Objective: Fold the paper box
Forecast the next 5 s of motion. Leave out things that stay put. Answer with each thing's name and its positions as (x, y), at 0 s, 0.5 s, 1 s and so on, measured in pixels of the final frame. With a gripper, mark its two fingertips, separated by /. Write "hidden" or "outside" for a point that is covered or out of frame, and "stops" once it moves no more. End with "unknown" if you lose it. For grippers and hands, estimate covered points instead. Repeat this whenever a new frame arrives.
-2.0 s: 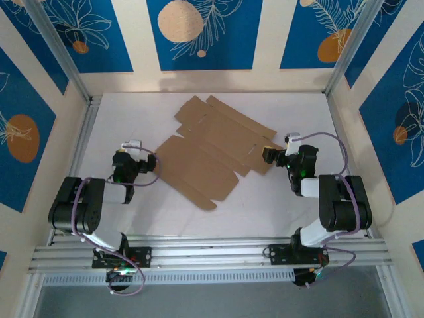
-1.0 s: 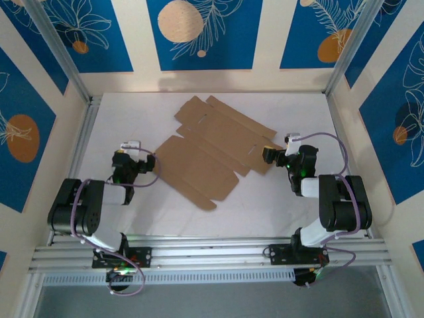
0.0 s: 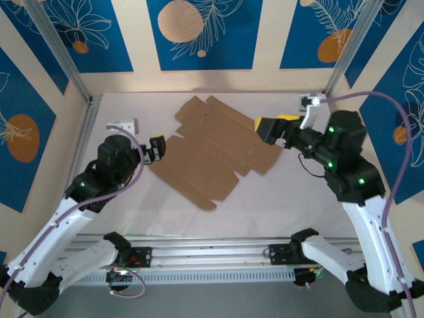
robot's left gripper: (132, 137)/(160, 136) (157, 174)/(177, 171) (156, 179)/(176, 172) (169, 183)/(181, 177) (183, 184)/(189, 180) (180, 182)/(185, 179) (166, 182)/(172, 179) (164, 181)/(170, 179) (163, 181)/(169, 179) (161, 181)/(167, 178) (159, 178)/(168, 173)
robot's right gripper: (257, 118)/(276, 117) (223, 162)/(229, 162) (201, 184)/(201, 184) (210, 194)/(214, 194) (248, 112)/(263, 117) (271, 113)/(286, 124) (255, 119)/(265, 129) (244, 123)/(250, 129) (239, 123)/(244, 126) (244, 132)/(246, 133) (248, 124)/(249, 124)

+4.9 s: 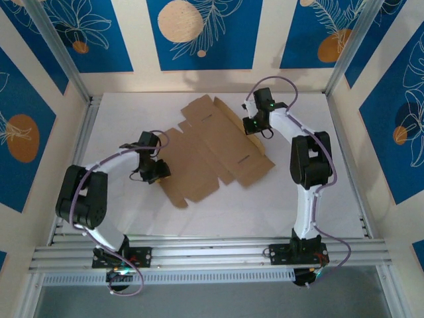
brown cardboard box: (207, 149) (212, 117) (198, 137) (195, 136) (194, 135) (193, 140) (192, 144) (192, 148) (190, 153) (185, 161) (186, 159)
robot's left gripper: (160, 179)/(167, 176) (154, 158)/(168, 150) (176, 133)/(185, 122) (189, 112)/(192, 100) (191, 105)/(195, 92) (192, 103)/(195, 92) (194, 103)/(194, 101) (191, 120)/(192, 119) (186, 125)/(186, 125) (176, 131)/(177, 129) (177, 129)/(178, 127)
robot's right gripper: (247, 129)/(248, 129) (248, 95)/(248, 94) (222, 107)/(222, 107) (215, 101)/(215, 100) (214, 101)/(214, 100) (211, 108)/(212, 107) (211, 109)/(211, 109) (209, 127)/(219, 110) (236, 124)/(249, 122) (240, 127)/(249, 134) (227, 120)/(237, 128)

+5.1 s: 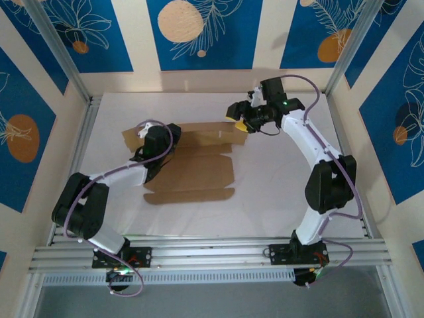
robot's right gripper: (226, 117)/(235, 125) (219, 124)/(230, 131) (206, 123)/(215, 133) (215, 124)/(224, 134) (241, 156)/(241, 156) (230, 146)/(238, 151) (235, 144)/(236, 144) (234, 145)/(235, 145) (229, 143)/(230, 144) (215, 138)/(216, 140) (212, 142)/(213, 144)

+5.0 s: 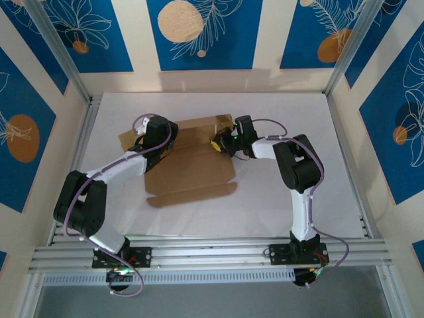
brown cardboard box: (183, 158) (184, 159) (184, 159) (183, 160) (180, 164) (178, 170) (180, 172) (180, 159) (184, 157) (182, 160) (181, 161)
robot's right gripper: (212, 142)/(213, 144) (223, 136)/(225, 139) (255, 111)/(257, 112) (234, 133)/(235, 133) (226, 139)/(227, 138) (214, 144)/(217, 142) (212, 142)/(216, 139) (217, 152)/(222, 148) (221, 149)/(227, 145) (224, 145)/(230, 141) (221, 142)/(226, 137)

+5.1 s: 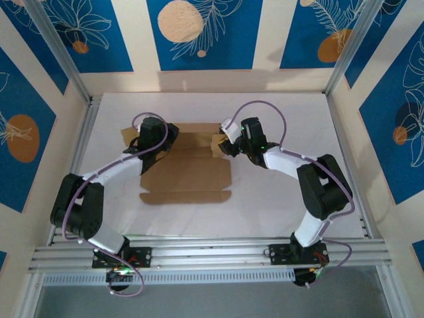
brown cardboard box: (181, 161) (181, 159) (181, 157) (181, 157) (181, 157) (183, 160) (184, 164) (185, 167) (184, 171) (183, 175) (183, 176)
robot's left gripper: (177, 129)/(177, 128) (175, 128)/(175, 127) (175, 126)/(175, 126) (175, 126)/(175, 126) (176, 128)/(176, 128) (179, 133)/(179, 133) (181, 136)/(181, 136) (181, 137)/(181, 137) (179, 140)/(179, 140) (177, 143)/(177, 143) (175, 143)/(175, 142)
robot's right gripper: (220, 143)/(226, 137) (214, 139)/(220, 133) (214, 136)/(219, 131) (215, 130)/(217, 128) (217, 129)/(219, 128) (217, 141)/(224, 138) (218, 149)/(230, 143) (224, 149)/(235, 142) (222, 154)/(232, 147) (213, 152)/(222, 146) (215, 147)/(219, 145)

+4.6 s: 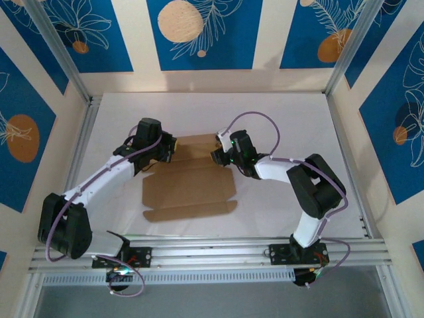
robot's left gripper: (177, 143)/(177, 143) (175, 142)/(175, 142) (170, 142)/(170, 142) (175, 145)/(175, 145) (176, 143)/(176, 143) (183, 145)/(183, 145) (183, 145)/(183, 145) (182, 149)/(183, 147) (169, 159)/(172, 153) (159, 164)/(163, 157) (162, 162)/(166, 155)
robot's right gripper: (213, 152)/(221, 147) (215, 145)/(218, 144) (212, 140)/(214, 139) (211, 151)/(225, 145) (224, 143)/(235, 138) (229, 133)/(234, 135) (217, 138)/(219, 139) (221, 145)/(222, 146) (221, 146)/(222, 146) (224, 144)/(225, 145) (201, 146)/(212, 153)

